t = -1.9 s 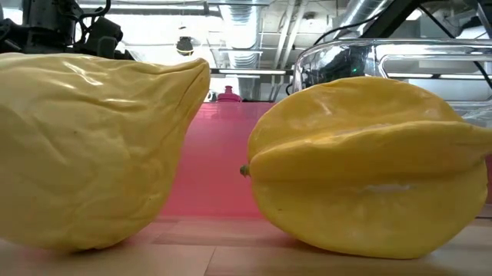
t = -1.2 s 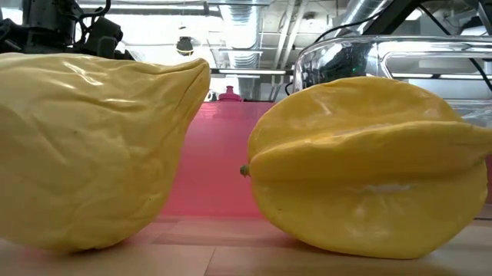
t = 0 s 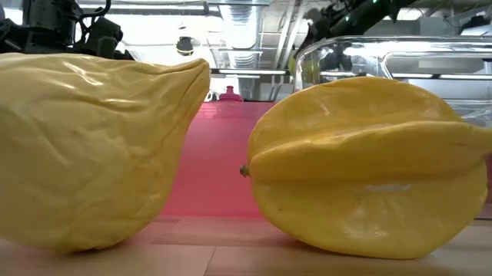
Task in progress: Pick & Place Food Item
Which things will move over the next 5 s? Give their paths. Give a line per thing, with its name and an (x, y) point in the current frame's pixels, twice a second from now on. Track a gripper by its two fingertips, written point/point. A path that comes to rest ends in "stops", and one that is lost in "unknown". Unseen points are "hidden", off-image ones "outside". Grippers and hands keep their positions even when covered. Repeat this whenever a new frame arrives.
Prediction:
green pear: (303, 67) (301, 49) (309, 41) (329, 45) (342, 64) (350, 96) (347, 94) (349, 94) (350, 94) (347, 95) hidden
robot's right gripper: (296, 56)/(308, 70) (293, 38)/(303, 57) (302, 25)/(308, 51) (323, 30)/(329, 54) (325, 52)/(334, 72) (329, 97)/(337, 106) (333, 92)/(340, 105) (336, 94)/(339, 106) (342, 95)/(341, 107) (330, 92)/(337, 108) (327, 91)/(333, 110)

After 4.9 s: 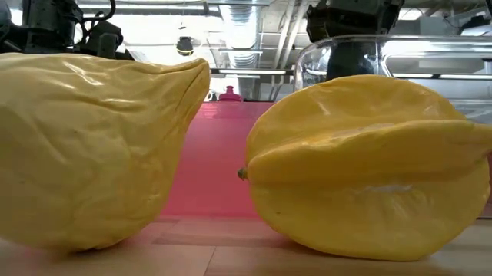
robot's right gripper: (323, 93)/(332, 110) (315, 65)/(317, 89) (306, 50)/(299, 65) (316, 77)/(313, 75) (328, 86)/(319, 81) (333, 93)/(331, 94) (326, 101)/(329, 100) (322, 100)/(327, 100) (323, 100)/(327, 100) (320, 102)/(320, 102) (317, 76)/(317, 76)

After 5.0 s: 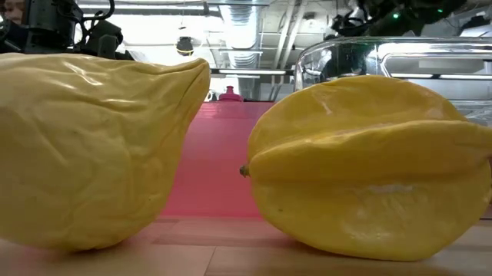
robot's left gripper: (168, 81)/(168, 78) (168, 78)/(168, 75) (177, 77)/(178, 74) (157, 105)/(157, 104) (133, 122)/(132, 121) (131, 125)/(130, 123) (136, 124)/(131, 119) (139, 133)/(132, 129) (141, 155)/(132, 153) (147, 165)/(139, 165) (145, 166)/(139, 166)

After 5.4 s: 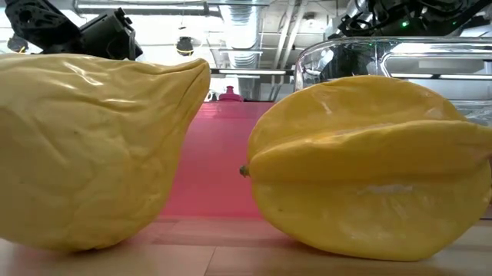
small red fruit: hidden hidden hidden (163, 27) (184, 24) (191, 24) (213, 26) (234, 28) (234, 30) (234, 32) (236, 36)
robot's left gripper: (143, 167)/(136, 167) (139, 153)/(134, 151) (152, 98)/(147, 84) (171, 22)/(167, 12) (189, 16)/(194, 22) (194, 22)/(199, 29) (221, 11)/(227, 16) (235, 22)/(242, 24) (235, 25)/(242, 28) stops
robot's right gripper: (317, 75)/(317, 75) (317, 75)/(317, 75) (316, 75)/(317, 75) (311, 62)/(311, 62) (305, 35)/(306, 36) (301, 17)/(305, 37) (292, 13)/(297, 42) (260, 10)/(263, 42) (237, 7)/(239, 40) (234, 11)/(236, 35) (234, 16)/(236, 39)

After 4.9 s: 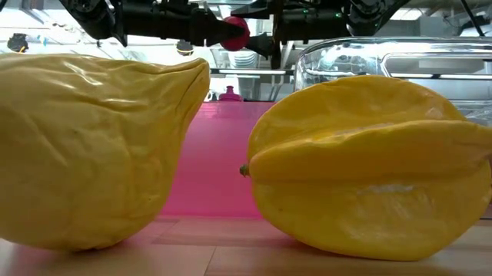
small red fruit: (234, 34) (241, 44) (276, 43) (311, 59) (316, 70) hidden hidden hidden hidden hidden hidden
robot's left gripper: (234, 26)/(243, 31) (220, 14)/(230, 15) (207, 11)/(214, 8) (202, 8)/(208, 5) (203, 10)/(208, 8) (203, 10)/(208, 8) (203, 10)/(208, 8) (203, 10)/(208, 8) (202, 17)/(208, 16) (202, 24)/(206, 24) (176, 84)/(178, 77)
robot's right gripper: (234, 14)/(236, 38) (242, 25)/(244, 47) (274, 28)/(278, 45) (306, 47)/(311, 63) (308, 54)/(308, 73) (310, 92)/(308, 107) (309, 104)/(307, 119) (299, 95)/(299, 111) (298, 59)/(292, 70) (313, 76)/(310, 77) (312, 62)/(312, 63)

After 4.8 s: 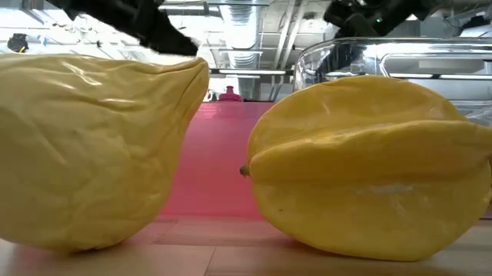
orange tapered food item: hidden hidden hidden hidden hidden hidden hidden hidden hidden (136, 57) (160, 25)
robot's left gripper: (195, 54)/(196, 50) (125, 120)/(127, 115) (89, 145)/(92, 143) (99, 133)/(77, 121) (92, 142)/(59, 140) (86, 171)/(49, 175) (73, 182)/(40, 187) (71, 180)/(46, 184) (78, 171)/(56, 173) (140, 97)/(135, 92) (182, 23)/(182, 16)
robot's right gripper: (312, 74)/(312, 74) (310, 51)/(310, 52) stops

